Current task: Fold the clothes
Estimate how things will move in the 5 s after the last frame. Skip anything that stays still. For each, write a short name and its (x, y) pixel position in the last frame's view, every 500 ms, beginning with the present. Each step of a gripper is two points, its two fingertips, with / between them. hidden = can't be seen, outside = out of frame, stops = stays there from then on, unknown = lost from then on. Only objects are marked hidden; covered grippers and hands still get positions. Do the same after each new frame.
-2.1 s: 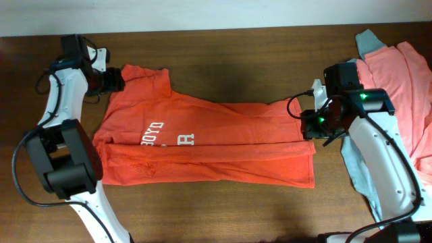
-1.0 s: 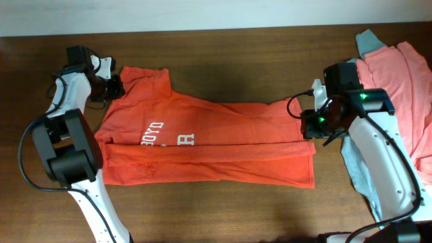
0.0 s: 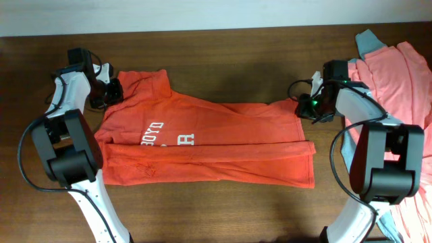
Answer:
red-orange T-shirt with white print: (194, 137) (194, 137) (194, 137) (194, 137) (195, 142) (199, 150) (203, 156) stops
robot's left gripper: (122, 100)/(124, 100) (122, 100)/(124, 100) (122, 100)/(124, 100) (123, 101)/(123, 101) (106, 91)/(106, 91) (102, 116)/(102, 116) (101, 131)/(101, 131) (107, 149)/(107, 149) (104, 154)/(104, 154) (101, 159)/(106, 158) (98, 150)/(109, 146)
robot's right gripper: (295, 112)/(306, 114) (292, 110)/(303, 113) (297, 112)/(301, 112) (305, 105)/(305, 105) (319, 115)/(319, 115) (321, 124)/(322, 124) (324, 135)/(325, 135) (324, 140)/(325, 140) (324, 143)/(329, 143) stops

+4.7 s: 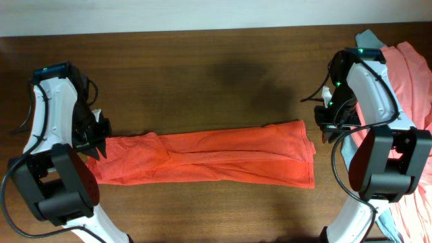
red-orange T-shirt with white print: (206, 157) (206, 157) (206, 157) (206, 157) (205, 157) (204, 155) (203, 153) (202, 152) (198, 153) (194, 153) (193, 153)
robot's left gripper: (101, 159)/(106, 158) (106, 146)/(111, 144) (107, 169)/(115, 165) (105, 169)/(115, 164) (105, 169)/(115, 164) (110, 171)/(115, 168) (105, 163)/(116, 157) stops
robot's right gripper: (324, 142)/(329, 142) (323, 142)/(329, 142) (323, 142)/(329, 142) (309, 149)/(319, 151) (295, 154)/(305, 156) (309, 148)/(310, 148) (313, 132)/(314, 132) (243, 135)/(244, 135) (227, 140)/(227, 140) (211, 141)/(212, 141) (194, 143)/(200, 141)

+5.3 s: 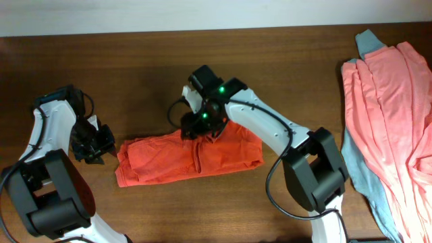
robot's left gripper: (105, 163)/(116, 156) (105, 163)/(116, 156) (105, 163)/(116, 156) (110, 161)/(120, 155) (169, 130)/(183, 134) (207, 135)/(219, 145) (212, 133)/(214, 134) (197, 113)/(204, 119) (197, 128)/(206, 134) (203, 135)/(211, 141) (211, 134)/(213, 135)
robot's right gripper: (183, 136)/(196, 132) (218, 142)/(230, 138) (232, 163)/(237, 161) (258, 154)/(266, 153) (276, 143)/(285, 142) (298, 138)/(308, 138) stops

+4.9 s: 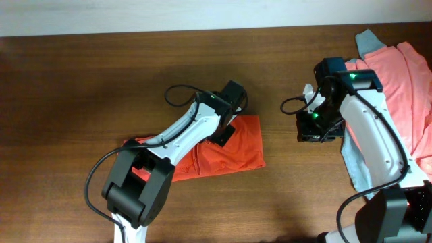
robot's left gripper: (212, 134)/(213, 134) (207, 135)/(212, 138) (204, 138)/(206, 139) (190, 117)/(192, 118) (181, 148)/(191, 152) (186, 141)/(197, 143) (187, 137)/(195, 138) (189, 160)/(189, 160) (176, 164)/(179, 164) stops
robot's right gripper: (299, 140)/(309, 140) (299, 140)/(309, 140) (299, 140)/(309, 140) (299, 140)/(309, 140) (297, 138)/(309, 138) (297, 138)/(309, 138) (298, 139)/(310, 139) (298, 139)/(310, 139) (290, 143)/(300, 142) (253, 148)/(259, 147) (254, 172)/(260, 171)

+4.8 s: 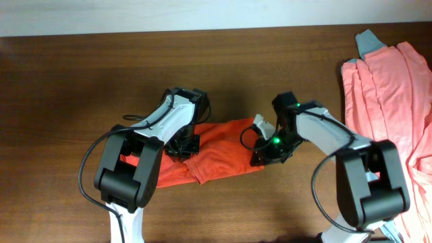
red-orange T-shirt with white print: (194, 155) (196, 155) (214, 156) (218, 156) (219, 156) (221, 155) (180, 153) (171, 147) (184, 148) (188, 148) (189, 148)
robot's left gripper: (175, 161)/(179, 161) (173, 162)/(178, 162) (156, 144)/(169, 143) (141, 164)/(158, 160) (145, 181)/(166, 176) (162, 176)/(163, 175) (115, 161)/(116, 160) (123, 137)/(125, 136) (178, 143)/(180, 143) (196, 146)/(198, 146) (207, 137)/(216, 137)
robot's right gripper: (251, 165)/(257, 164) (261, 170)/(267, 171) (282, 165)/(291, 165) (290, 139)/(304, 138) (290, 139)/(304, 138) (290, 141)/(304, 140) stops

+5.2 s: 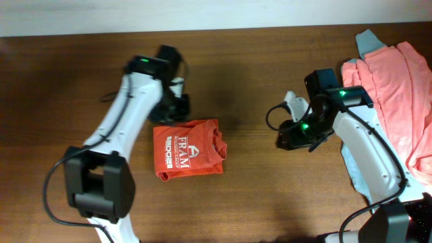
red-orange T-shirt with white print: (189, 148) (189, 148) (188, 149) (187, 149) (182, 159) (180, 161) (179, 161) (179, 161) (183, 158) (187, 156) (189, 156)
robot's left gripper: (175, 124)/(184, 123) (155, 136)/(164, 134) (158, 148)/(166, 147) (156, 153)/(164, 151) (148, 161)/(158, 159) (139, 144)/(153, 141) (136, 142)/(148, 138) (147, 157)/(159, 154) (155, 174)/(162, 171) (159, 164)/(171, 161) (148, 146)/(177, 142)
robot's right gripper: (276, 145)/(288, 143) (210, 147)/(216, 142) (203, 164)/(210, 163) (207, 158)/(214, 158) (227, 143)/(238, 141) (175, 167)/(183, 162) (163, 180)/(172, 176) (175, 191)/(184, 188) (203, 170)/(213, 170) (229, 163)/(240, 161) (248, 144)/(260, 142)

